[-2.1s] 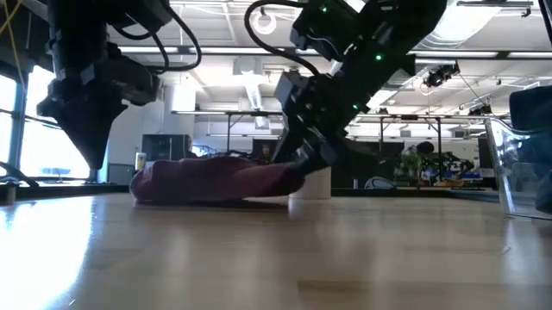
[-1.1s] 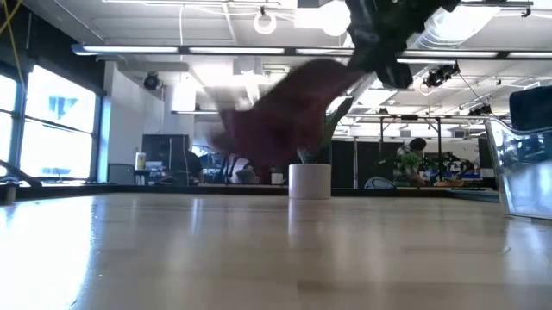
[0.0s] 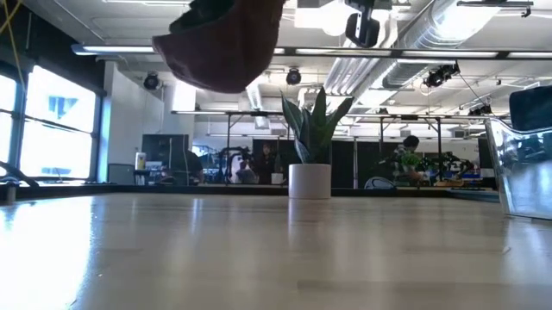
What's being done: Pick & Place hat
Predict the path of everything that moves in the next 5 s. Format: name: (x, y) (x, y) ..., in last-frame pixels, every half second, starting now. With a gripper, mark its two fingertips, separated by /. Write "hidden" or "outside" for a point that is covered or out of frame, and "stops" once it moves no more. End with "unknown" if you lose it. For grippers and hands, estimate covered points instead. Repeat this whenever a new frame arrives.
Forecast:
maroon baseball cap: (229, 39) (246, 47) (263, 57) (258, 127) (223, 169) (224, 169) (223, 169) (223, 168) (241, 165) (314, 159) (329, 165)
robot's left gripper: (253, 49)/(253, 49) (261, 23)/(261, 23) outside outside outside outside (78, 47)/(78, 47) (44, 92)/(44, 92) (67, 54)/(67, 54) outside (261, 99)/(260, 65)
robot's right gripper: outside outside (343, 16)/(343, 17) (337, 58)/(337, 60) (290, 126)/(289, 129) (294, 146)/(296, 153) (307, 48)/(296, 79) (213, 127)/(214, 147) (223, 100)/(222, 103) (370, 105)/(370, 107) (378, 118)/(378, 120)

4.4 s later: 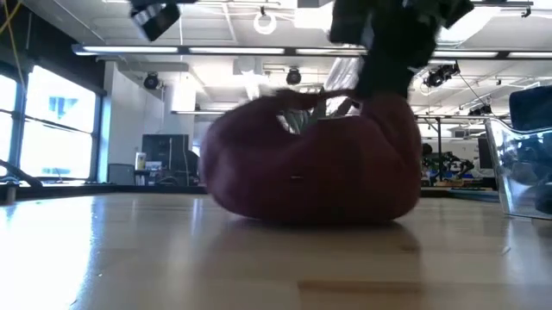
maroon baseball cap: (310, 158) (326, 164) (341, 169) (331, 167) (319, 160) (321, 143) (309, 158) (302, 151) (300, 145) (304, 147) (311, 151)
robot's left gripper: outside (256, 83)/(253, 46) (292, 123)/(298, 98) (267, 137)/(269, 136) (264, 114)/(264, 114) (255, 98)/(255, 98) (251, 133)/(251, 133) (274, 67)/(274, 67) (271, 65)/(271, 65) (245, 75)/(255, 56) (187, 125)/(208, 109)
robot's right gripper: (354, 93)/(353, 96) (379, 118)/(379, 121) (380, 112)/(380, 115) (373, 112)/(373, 114) (349, 139)/(350, 141) (345, 110)/(345, 114) (337, 159)/(339, 162) (336, 62)/(331, 97) (321, 74)/(308, 91) (333, 84)/(333, 85) (346, 86)/(346, 86)

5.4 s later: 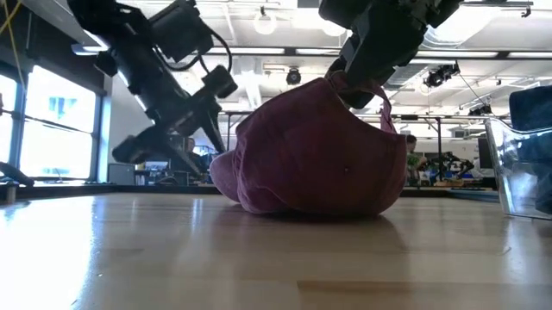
maroon baseball cap: (312, 152) (316, 148) (326, 152) (329, 150) (329, 150) (343, 122) (336, 157) (325, 175) (337, 184) (335, 183) (329, 184)
robot's left gripper: (201, 163)/(224, 145) (221, 154)/(229, 147) (234, 156)/(235, 155) (228, 171)/(247, 152) (258, 162)/(266, 152) (279, 134)/(279, 133) (276, 130)/(277, 129) (264, 144)/(265, 143) (270, 137)/(271, 136) (263, 143)/(263, 142) (261, 138)/(262, 138)
robot's right gripper: (344, 84)/(343, 85) (338, 81)/(338, 81) (334, 81)/(334, 82) (332, 79)/(332, 80) (330, 81)/(329, 82) (309, 102)/(309, 103) (335, 143)/(332, 148) (363, 40)/(353, 76) (355, 174)/(355, 176) (367, 146)/(367, 146) (316, 169)/(316, 169)

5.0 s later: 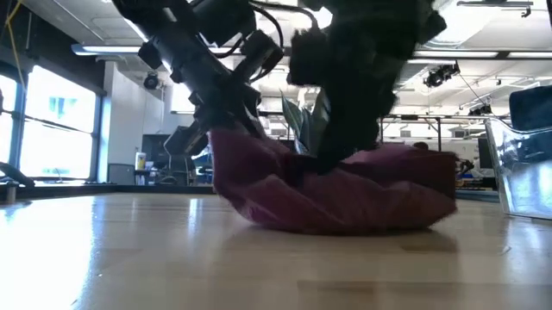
maroon baseball cap: (329, 184) (342, 185) (337, 181) (334, 179) (339, 171) (331, 163) (341, 172) (356, 177) (394, 177) (420, 175) (401, 167)
robot's left gripper: (261, 138)/(262, 138) (255, 132)/(256, 131) (255, 138)/(256, 137) (257, 137)/(258, 137) (253, 131)/(254, 131) (256, 115)/(258, 110) (213, 106)/(218, 96) (289, 106)/(289, 105) (276, 189)/(276, 189) (259, 143)/(259, 143) (336, 106)/(337, 105)
robot's right gripper: (316, 169)/(316, 169) (356, 181)/(356, 181) (411, 76)/(401, 104) (447, 162)/(418, 163) (428, 176)/(427, 175) (422, 143)/(422, 143) (389, 125)/(390, 126) (402, 130)/(403, 131) (459, 136)/(459, 137) (478, 135)/(477, 136) (433, 108)/(433, 109)

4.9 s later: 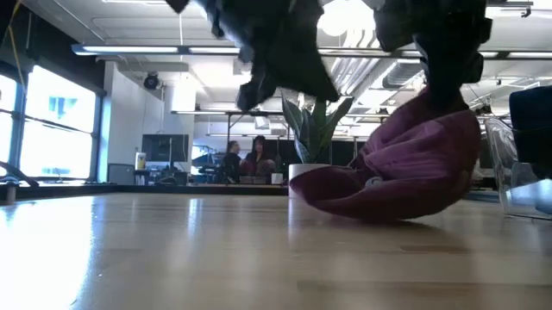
maroon baseball cap: (398, 167) (410, 166) (401, 164) (379, 162) (386, 185) (385, 186) (372, 168) (346, 125) (330, 114) (315, 103) (309, 91)
robot's left gripper: (333, 86)/(333, 85) (345, 167)/(345, 167) (299, 207)/(300, 207) (274, 156)/(274, 156) (258, 118)/(259, 118) (198, 106)/(198, 106) (189, 70)/(189, 70) (242, 10)/(242, 9) (297, 12)/outside (283, 40)/(283, 33) outside
robot's right gripper: (438, 113)/(438, 114) (439, 102)/(439, 104) (483, 91)/(482, 93) (451, 98)/(451, 104) (414, 74)/(402, 99) (439, 191)/(411, 187) (400, 214)/(398, 212) (357, 74)/(356, 76) (336, 51)/(335, 52) (330, 22)/(329, 24) outside

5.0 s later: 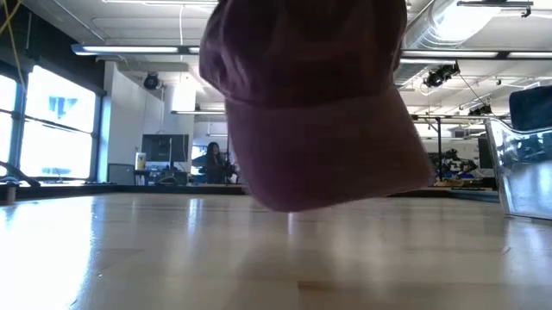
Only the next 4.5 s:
maroon baseball cap: (312, 90) (264, 96) (256, 101) (292, 71) (323, 38) (323, 28) (317, 17) (298, 4) hidden hidden
robot's right gripper: outside (370, 8)/(347, 44) outside/(314, 25) outside outside outside outside outside outside outside

